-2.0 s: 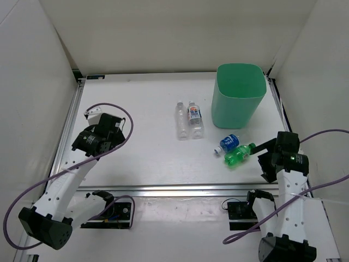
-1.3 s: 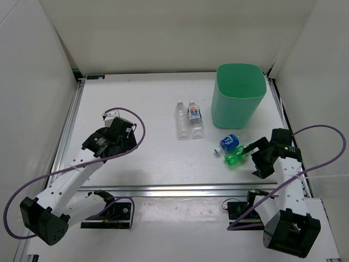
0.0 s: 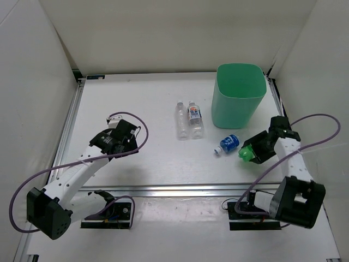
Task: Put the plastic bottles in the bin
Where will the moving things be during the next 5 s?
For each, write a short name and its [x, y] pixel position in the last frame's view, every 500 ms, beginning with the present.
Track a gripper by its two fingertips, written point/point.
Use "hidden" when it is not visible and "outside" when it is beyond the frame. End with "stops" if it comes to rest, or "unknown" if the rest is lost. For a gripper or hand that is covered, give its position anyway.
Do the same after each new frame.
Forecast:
green plastic bottle: [253, 150] [268, 65] [240, 98] hidden hidden hidden hidden hidden hidden hidden hidden
bottle with blue label: [231, 142] [231, 142] [231, 142] [231, 142] [231, 142] [236, 147] [253, 93] [228, 95] hidden hidden hidden
robot's left gripper: [112, 154]/[131, 150] [118, 151]/[137, 147] [121, 141]/[140, 137] [122, 142]/[141, 138] [123, 144]/[141, 140] [123, 146]/[141, 142] [124, 146]/[142, 142] [136, 127]/[154, 124] [159, 129]/[176, 125] [170, 122]/[185, 117] [179, 126]/[186, 122]
robot's right gripper: [243, 148]/[250, 160] [252, 67]/[258, 81] [244, 79]/[253, 98] [243, 136]/[250, 155] [229, 134]/[240, 150] [232, 143]/[240, 152] [252, 89]/[260, 101] [251, 69]/[260, 88] [256, 86]/[265, 105] [255, 90]/[265, 109] [253, 95]/[263, 113]

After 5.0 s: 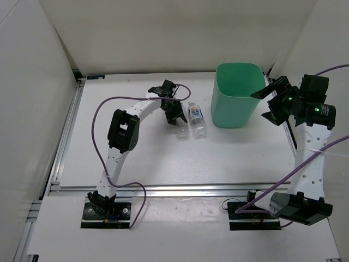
clear unlabelled bottle: [181, 121] [181, 101] [213, 62] [223, 57] [229, 73] [242, 84] [236, 91] [233, 93] stops
clear bottle with white, blue and orange label: [197, 120] [197, 120] [197, 119] [197, 119] [197, 119] [197, 119] [197, 120] [198, 121] [197, 124] [191, 128] [190, 104]
robot's left gripper: [179, 126]/[186, 122] [177, 88]/[183, 83] [214, 46]/[215, 40] [229, 65]/[233, 55] [222, 80]/[229, 71] [209, 89]/[218, 81] [187, 107]/[199, 100] [185, 119]/[199, 114] [190, 122]/[203, 116] [193, 128]/[203, 122] [186, 113]/[196, 108]
robot's right gripper: [253, 95]/[263, 113] [252, 96]/[262, 114] [253, 98]/[264, 116] [256, 108]/[269, 124] [255, 109]/[268, 125] [254, 109]/[266, 125] [254, 108]/[267, 125] [255, 109]/[269, 125] [256, 109]/[270, 125] [256, 109]/[270, 125] [244, 107]/[255, 121]

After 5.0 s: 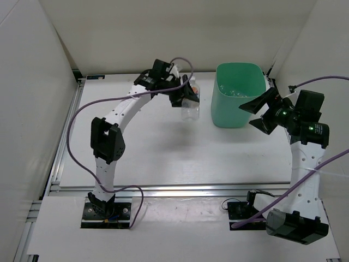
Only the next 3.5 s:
clear bottle with white, blue and orange label: [190, 99] [202, 92] [205, 91] [214, 86] [228, 78] [235, 81] [242, 87] [245, 92]
robot's left gripper: [190, 107]/[199, 101] [204, 99]/[209, 93] [210, 97]/[214, 91] [213, 102]/[218, 93] [194, 100]/[199, 88] [174, 102]/[179, 90] [134, 114]/[144, 100] [97, 133]/[110, 117]
robot's right gripper: [241, 106]/[250, 121] [231, 85]/[233, 98] [209, 73]/[211, 83] [205, 74]/[207, 81] [232, 64]/[234, 73] [255, 49]/[260, 58] [259, 62]/[269, 77] [257, 77]/[265, 94]

